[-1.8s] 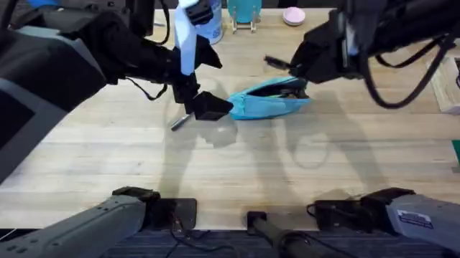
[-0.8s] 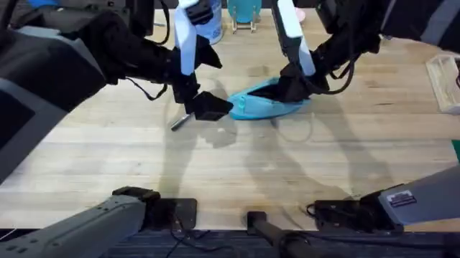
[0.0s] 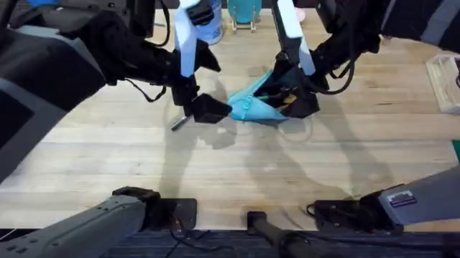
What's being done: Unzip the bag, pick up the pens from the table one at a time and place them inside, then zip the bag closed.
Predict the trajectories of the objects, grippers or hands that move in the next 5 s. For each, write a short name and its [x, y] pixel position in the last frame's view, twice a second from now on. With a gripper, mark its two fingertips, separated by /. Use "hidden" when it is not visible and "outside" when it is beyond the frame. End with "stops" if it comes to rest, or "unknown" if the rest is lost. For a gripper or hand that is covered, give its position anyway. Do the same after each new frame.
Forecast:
silver pen: [190, 115] [190, 115] [190, 115] [190, 115] [189, 114] [188, 113] [186, 112] [185, 112] [185, 108] [195, 89] [237, 73]
robot's left gripper: [221, 71]/[232, 105] [188, 74]/[210, 103] [175, 78]/[199, 103] [182, 89]/[203, 109] [189, 99]/[207, 116] [188, 99]/[204, 115] [190, 105]/[193, 108] [191, 107]/[191, 107] [190, 109]/[190, 109] [200, 81]/[200, 81] [251, 59]/[251, 59]
robot's right gripper: [280, 111]/[273, 81] [282, 101]/[280, 67] [291, 88]/[296, 48] [311, 73]/[326, 33] [311, 73]/[326, 33] [311, 73]/[326, 33] [311, 73]/[326, 33] [311, 73]/[326, 33] [310, 73]/[324, 33] [310, 73]/[325, 32] [325, 65]/[346, 25]

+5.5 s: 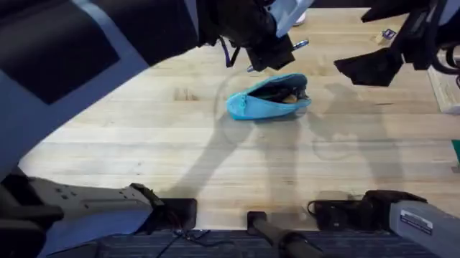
silver pen: [278, 56] [281, 70] [282, 80] [277, 89] [273, 95] hidden hidden [273, 92] stops
robot's left gripper: [286, 53]/[286, 53] [289, 74]/[289, 74] [292, 78]/[292, 78] [293, 89]/[293, 89] [273, 94]/[277, 103] [269, 83]/[283, 110] [273, 51]/[289, 83] [230, 42]/[247, 76] [195, 49]/[218, 86] [180, 88]/[204, 127] [197, 93]/[218, 129]
robot's right gripper: [337, 59]/[362, 19] [337, 59]/[362, 19] [337, 59]/[362, 19] [337, 60]/[362, 20] [337, 60]/[362, 20] [337, 60]/[362, 20] [337, 59]/[362, 20] [327, 61]/[351, 21] stops

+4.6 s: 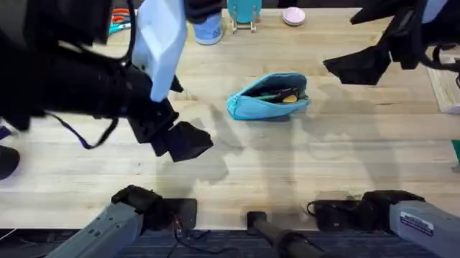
robot's left gripper: [183, 91]/[207, 130] [200, 93]/[220, 128] [195, 87]/[212, 119] [183, 81]/[199, 114] stops
robot's right gripper: [326, 59]/[351, 21] [326, 59]/[351, 21] [326, 59]/[351, 20] [326, 58]/[352, 20] [317, 48]/[348, 32] [294, 52]/[329, 55] [284, 64]/[317, 77] [256, 86]/[294, 88] [232, 94]/[271, 94] [228, 103]/[264, 104] [219, 113]/[254, 113]

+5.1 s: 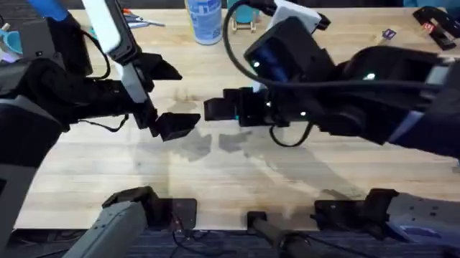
robot's left gripper: [182, 79]/[199, 112] [182, 79]/[199, 112] [181, 79]/[198, 112] [182, 78]/[198, 112] [182, 78]/[198, 112] [182, 78]/[198, 112] [182, 78]/[198, 112] [182, 78]/[198, 112] [182, 78]/[199, 112] [183, 75]/[199, 108] [198, 77]/[209, 105]
robot's right gripper: [216, 113]/[252, 112] [211, 110]/[245, 111] [212, 103]/[244, 106] [222, 100]/[245, 104] [230, 101]/[244, 103] [239, 103]/[240, 104] [239, 103]/[239, 103] [240, 86]/[240, 86] stops

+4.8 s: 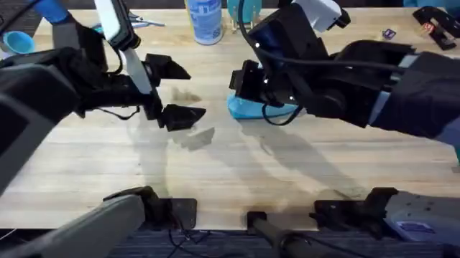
robot's left gripper: [191, 78]/[204, 107] [209, 78]/[216, 106] [235, 83]/[237, 114] [245, 89]/[245, 113] [244, 100]/[244, 101] stops
robot's right gripper: [240, 85]/[240, 85] [240, 85]/[240, 85] [240, 85]/[240, 85] [240, 85]/[240, 85] [239, 86]/[239, 86] [240, 87]/[240, 87] [255, 86]/[255, 86] [278, 84]/[278, 84] [286, 81]/[286, 81] [308, 74]/[308, 74] [318, 80]/[318, 80]

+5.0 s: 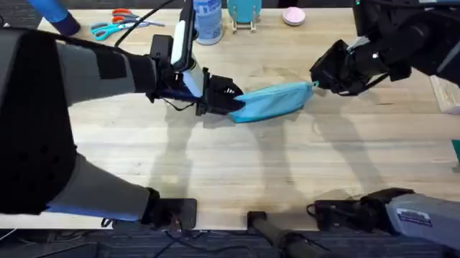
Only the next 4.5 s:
robot's left gripper: [245, 101]/[245, 101] [245, 102]/[245, 102] [246, 102]/[246, 102] [245, 102]/[245, 102] [245, 102]/[245, 102] [245, 86]/[245, 117] [244, 84]/[244, 115] [232, 59]/[244, 91] [195, 72]/[223, 94] [180, 83]/[212, 101]
robot's right gripper: [318, 80]/[318, 80] [322, 83]/[322, 83] [319, 94]/[319, 95] [318, 88]/[329, 98] [326, 66]/[352, 90] [328, 64]/[355, 88] [328, 64]/[355, 88] [325, 66]/[356, 86] [319, 69]/[355, 77] [326, 89]/[365, 87]

